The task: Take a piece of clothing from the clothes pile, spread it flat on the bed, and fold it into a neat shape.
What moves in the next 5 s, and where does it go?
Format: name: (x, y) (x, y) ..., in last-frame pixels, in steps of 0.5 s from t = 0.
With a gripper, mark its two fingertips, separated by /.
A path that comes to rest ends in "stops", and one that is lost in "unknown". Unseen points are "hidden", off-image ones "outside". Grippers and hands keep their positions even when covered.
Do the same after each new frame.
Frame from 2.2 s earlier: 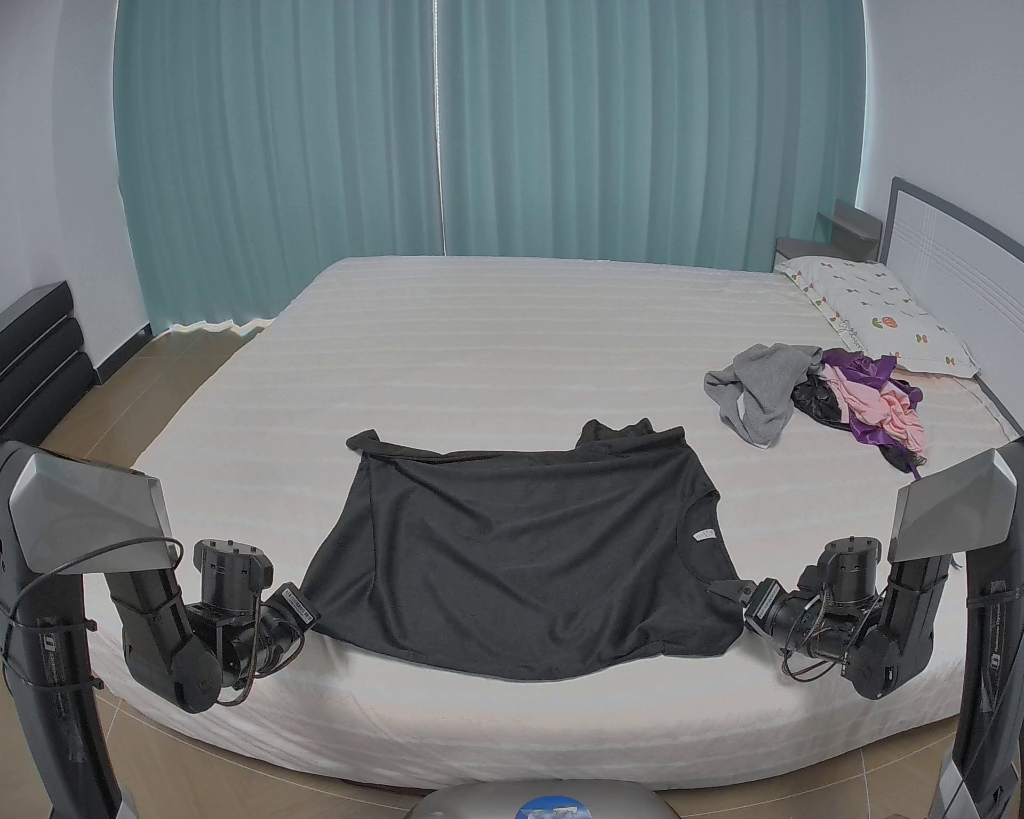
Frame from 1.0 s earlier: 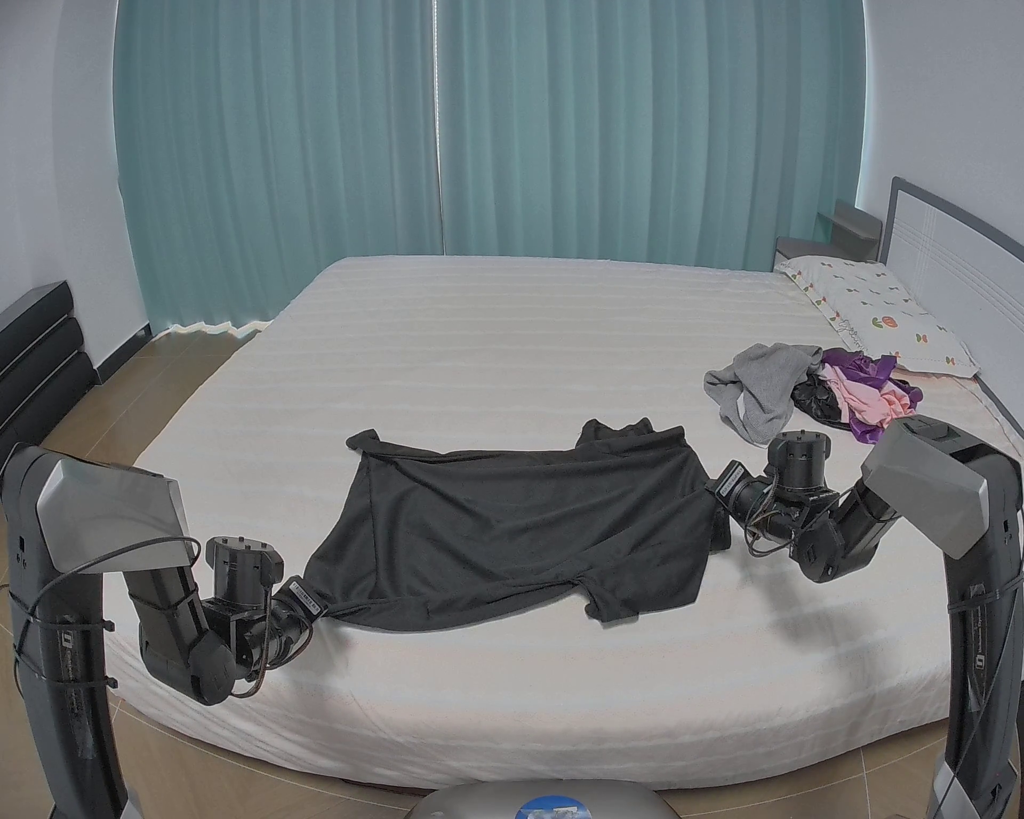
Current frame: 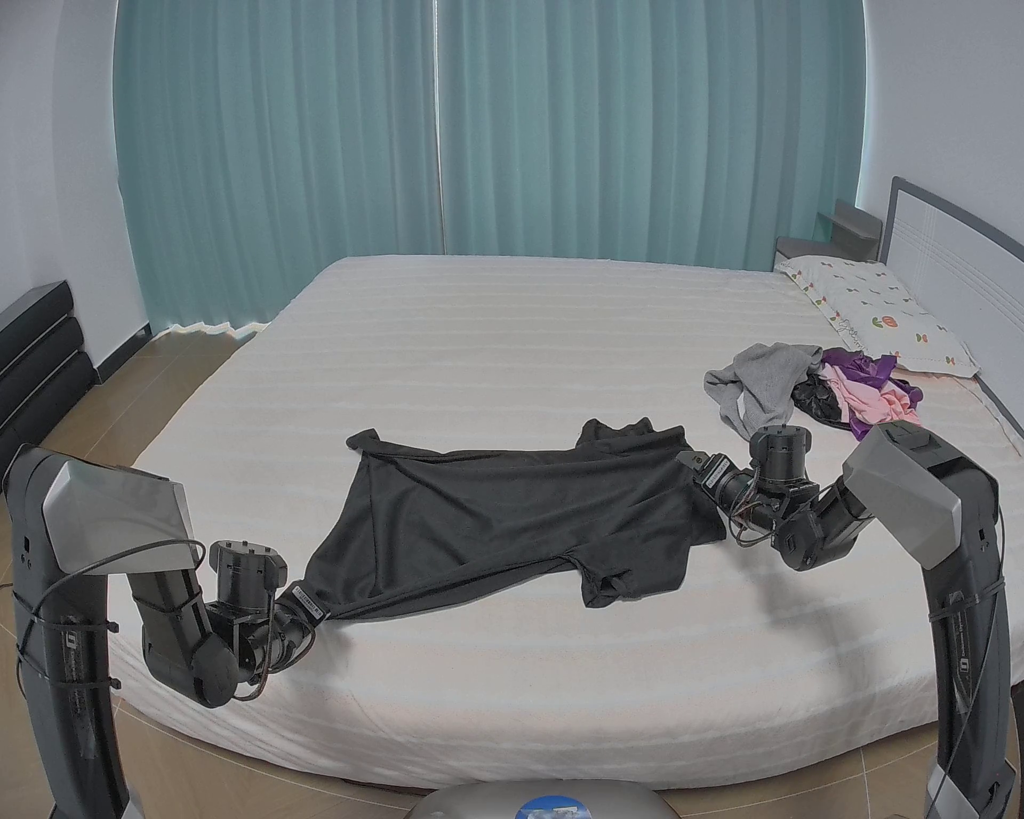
black T-shirt: (522, 520) (522, 520) (522, 520) (522, 520) (523, 521) (523, 521) (528, 535) (532, 554) (534, 571) stops
robot's left gripper: (310, 612)/(313, 610) (310, 614)/(313, 611) (311, 615)/(313, 613) (311, 615)/(313, 612) (311, 615)/(313, 612) (308, 610)/(310, 607) (292, 600)/(295, 597) (295, 636)/(298, 634) (305, 657)/(309, 655) stops
robot's right gripper: (682, 461)/(720, 501) (692, 528)/(734, 561) (663, 555)/(708, 582) (642, 555)/(688, 578) (657, 571)/(665, 575) (704, 572)/(706, 574) (766, 594)/(768, 596) (779, 649)/(781, 651) (743, 666)/(779, 679) (727, 632)/(771, 648) (750, 645)/(753, 646)

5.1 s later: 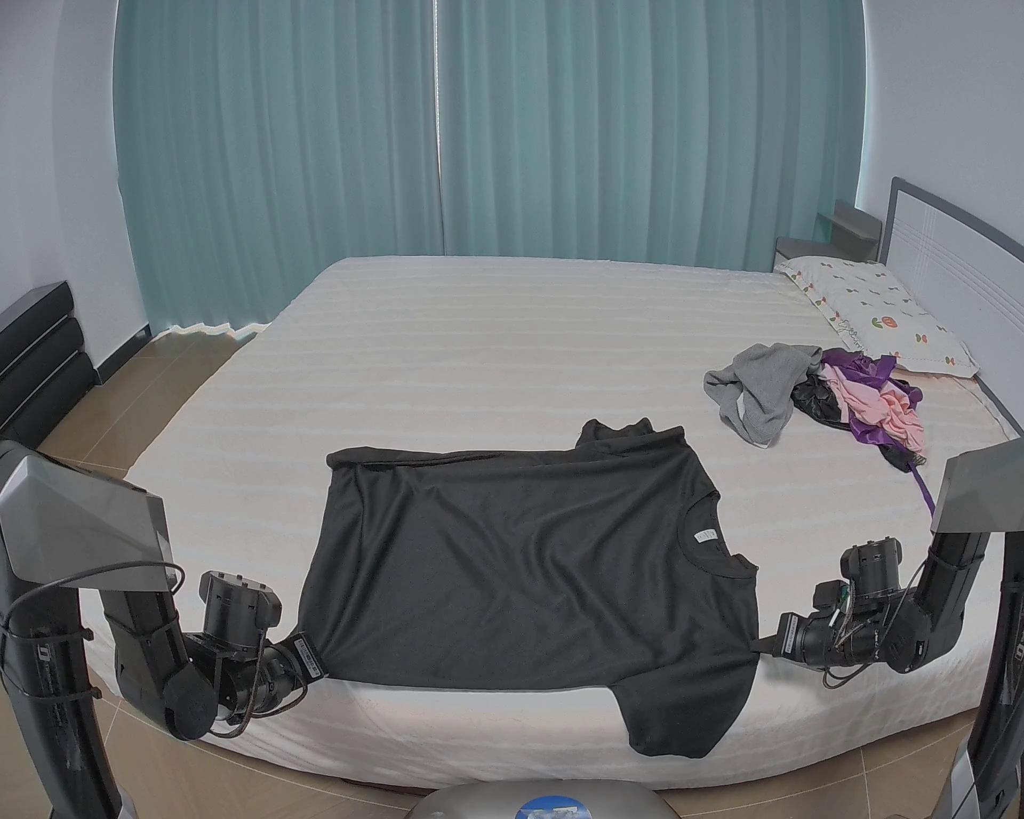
black T-shirt: (536, 571) (539, 574) (541, 577) (541, 579) (539, 577) (562, 581) (563, 600) (563, 617) stops
robot's left gripper: (307, 662)/(310, 661) (306, 669)/(310, 668) (296, 679)/(322, 670) (267, 658)/(327, 630) (261, 641)/(319, 610) (261, 640)/(319, 608) (267, 636)/(323, 601) (273, 581)/(318, 535) (304, 490)/(346, 443) (329, 487)/(369, 449) (331, 504)/(372, 467)
robot's right gripper: (754, 648)/(756, 649) (776, 666)/(779, 667) (761, 667)/(788, 678) (760, 631)/(795, 667) (764, 611)/(793, 655) (765, 605)/(794, 648) (772, 592)/(800, 635) (768, 595)/(796, 638) (768, 587)/(793, 634) (762, 587)/(785, 633) (754, 598)/(778, 643)

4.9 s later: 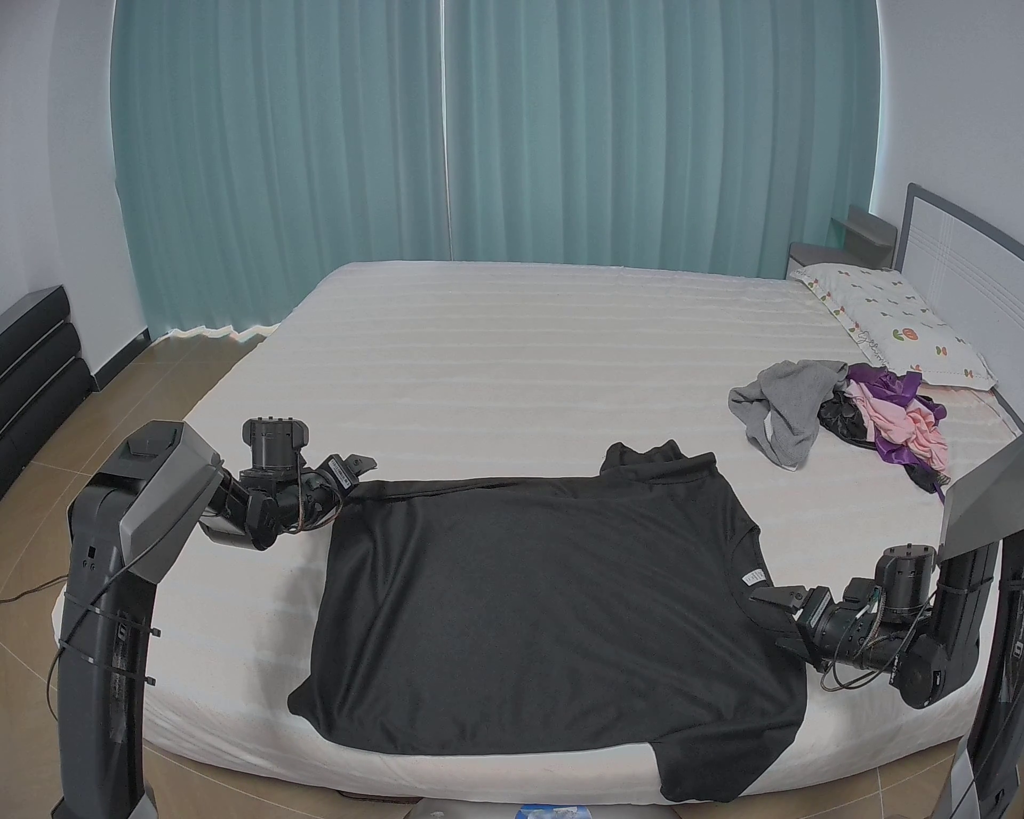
black T-shirt: (563, 617) (563, 616) (557, 609) (555, 609) (555, 611) (555, 611) (556, 600) (557, 592) stops
robot's left gripper: (331, 504)/(372, 466) (347, 484)/(350, 481) (335, 454)/(337, 452) (333, 456)/(338, 452) (312, 486)/(347, 444) (294, 533)/(327, 483) (276, 613)/(310, 561) (302, 669)/(344, 619) (314, 692)/(364, 648) (334, 667)/(386, 625) (282, 668)/(333, 630)
robot's right gripper: (754, 597)/(779, 643) (753, 598)/(778, 643) (752, 597)/(776, 642) (749, 604)/(774, 648) (764, 582)/(780, 634) stops

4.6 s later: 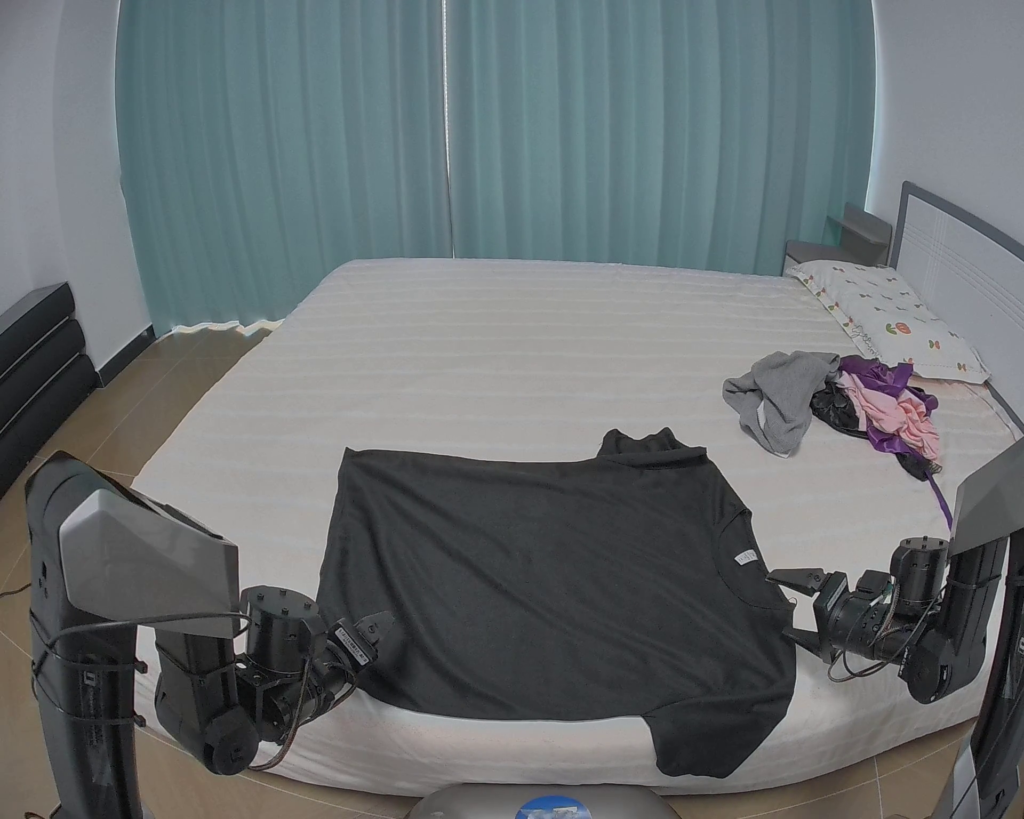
robot's left gripper: (334, 659)/(386, 618) (267, 669)/(318, 630) (272, 676)/(320, 636) (271, 663)/(313, 623) (279, 668)/(282, 665) (267, 661)/(270, 659) (273, 680)/(276, 678) (276, 689)/(279, 688) stops
robot's right gripper: (771, 579)/(786, 631) (770, 579)/(786, 632) (770, 579)/(786, 632) (770, 579)/(786, 631) (771, 579)/(786, 631) (771, 579)/(786, 631) (780, 588)/(802, 632) (781, 621)/(811, 654) (763, 655)/(801, 683) (791, 675)/(794, 677) (804, 693)/(807, 694)

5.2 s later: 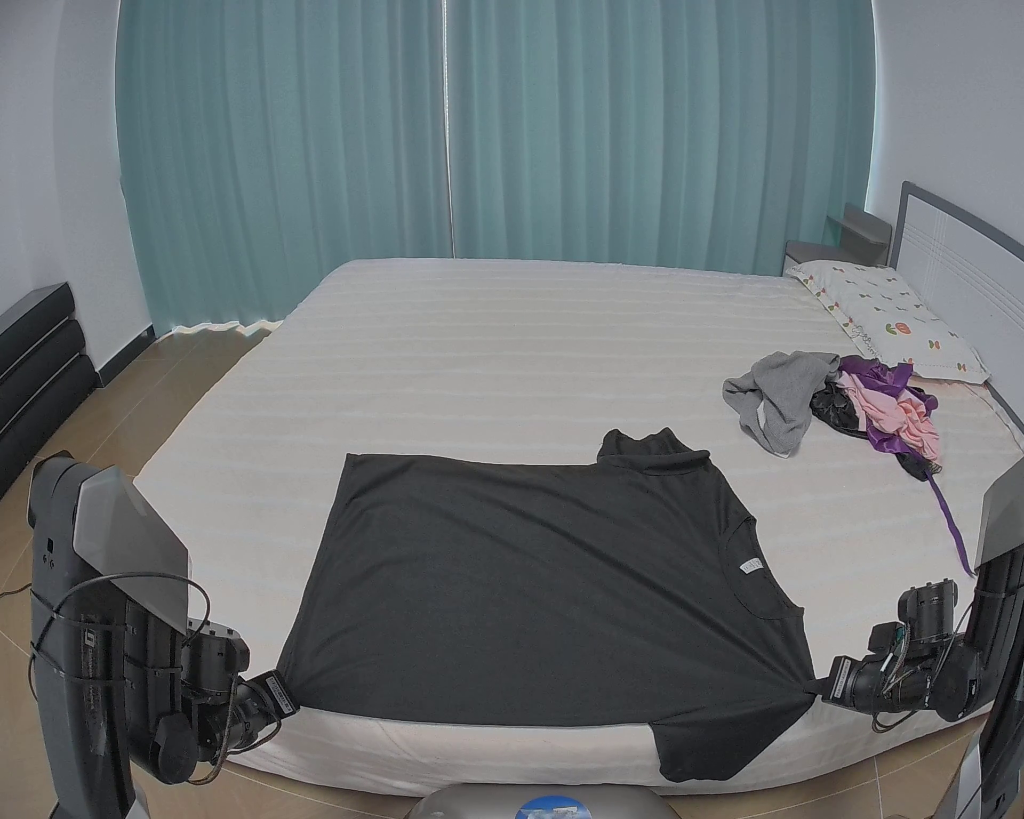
black T-shirt: (555, 597) (554, 600) (554, 601) (554, 606) (554, 626) (559, 628) (570, 631) stops
robot's left gripper: (275, 693)/(278, 691) (273, 702)/(282, 698) (249, 693)/(306, 668) (243, 673)/(297, 644) (248, 672)/(300, 640) (248, 669)/(298, 635) (257, 664)/(305, 627) (293, 598)/(340, 559) (329, 525)/(370, 479) (333, 535)/(368, 485) (332, 539)/(367, 489)
robot's right gripper: (809, 690)/(812, 691) (806, 696)/(809, 697) (801, 650)/(845, 667) (813, 622)/(854, 643) (810, 628)/(851, 648) (804, 627)/(846, 647) (781, 559)/(821, 583) (753, 506)/(793, 534) (726, 486)/(766, 514) (724, 473)/(760, 497) (746, 500)/(749, 501)

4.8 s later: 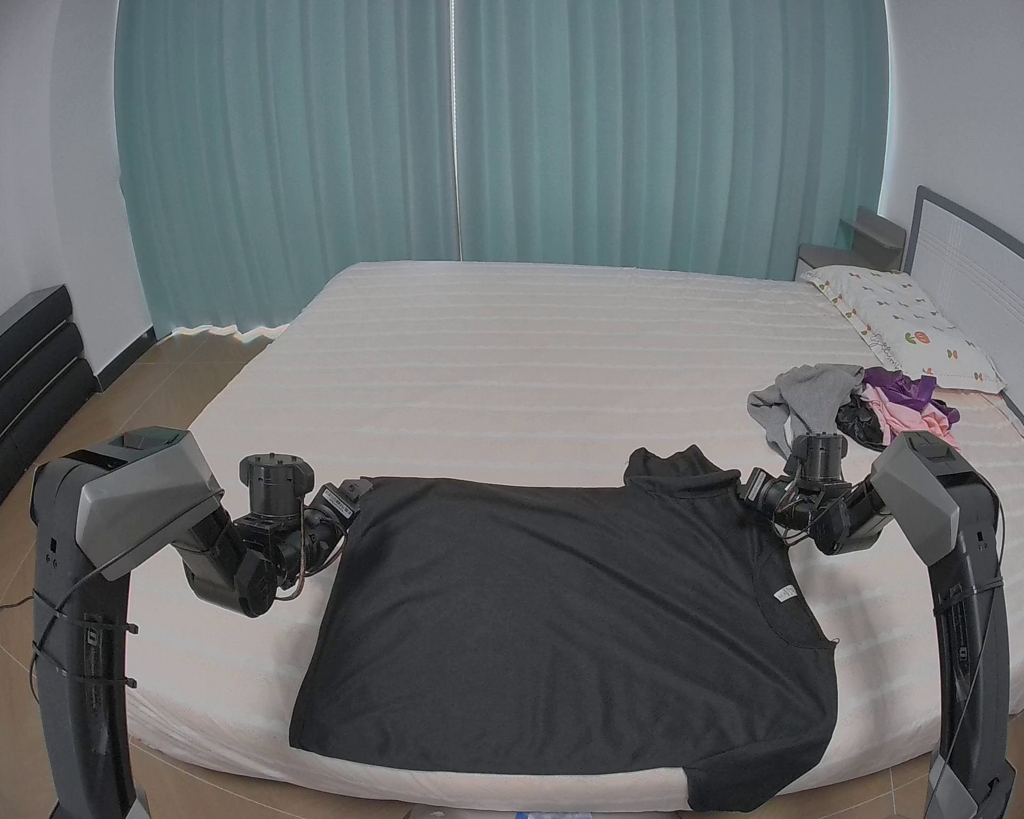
robot's left gripper: (332, 538)/(367, 488) (332, 540)/(367, 490) (332, 542)/(367, 493) (331, 545)/(367, 496) (330, 550)/(366, 501) (330, 543)/(365, 493) (328, 509)/(363, 461) (346, 502)/(386, 462) (370, 494)/(410, 456) (363, 492)/(403, 457) (373, 497)/(399, 477)
robot's right gripper: (742, 493)/(745, 495) (761, 505)/(763, 507) (765, 527)/(767, 529) (737, 483)/(778, 509) (714, 483)/(754, 508) (731, 484)/(733, 486) (744, 443)/(746, 445) stops

